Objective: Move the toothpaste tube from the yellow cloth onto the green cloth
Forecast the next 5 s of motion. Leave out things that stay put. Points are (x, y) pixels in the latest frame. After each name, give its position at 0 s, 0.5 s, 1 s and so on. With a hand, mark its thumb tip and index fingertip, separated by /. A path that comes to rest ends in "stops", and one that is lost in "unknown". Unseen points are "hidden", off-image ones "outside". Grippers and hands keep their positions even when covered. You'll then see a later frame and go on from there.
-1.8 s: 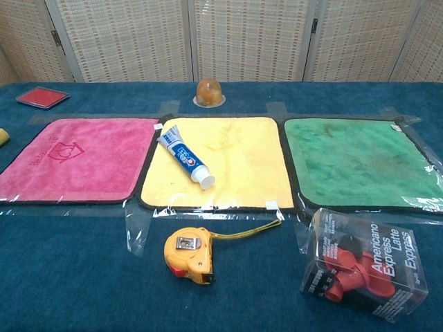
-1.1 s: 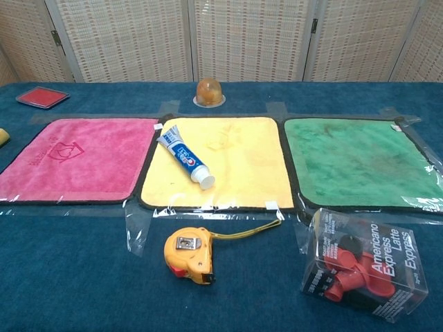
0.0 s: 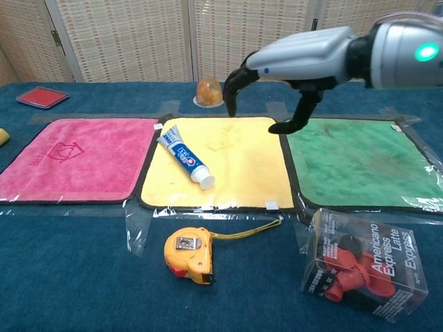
blue and white toothpaste tube: (186, 158) (186, 158) (186, 158) (186, 158) (193, 156) (223, 153) (235, 153) (236, 153) (236, 153) (239, 153) (246, 151)
five-fingered robot hand: (270, 129)/(232, 116) (216, 140)/(190, 136) (185, 153)/(168, 153) (175, 164)/(164, 166) (188, 164)/(178, 166) (242, 153)/(229, 156) (273, 133)/(259, 135) (237, 144)/(217, 142) (228, 155)/(208, 152) (239, 158)/(219, 159) (288, 140)/(266, 139)

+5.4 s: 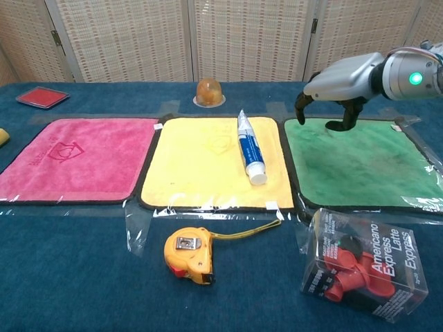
blue and white toothpaste tube: (251, 149) (259, 151) (262, 151) (278, 151) (309, 149) (323, 152) (323, 152) (325, 152) (342, 149) (348, 148) (348, 148)
five-fingered robot hand: (327, 125)/(302, 124) (262, 146)/(239, 143) (262, 156)/(242, 154) (290, 155)/(269, 153) (337, 151)/(313, 148) (370, 144)/(343, 140) (327, 143)/(303, 139) (330, 151)/(308, 149) (374, 145)/(349, 142) (424, 115)/(401, 109) outside

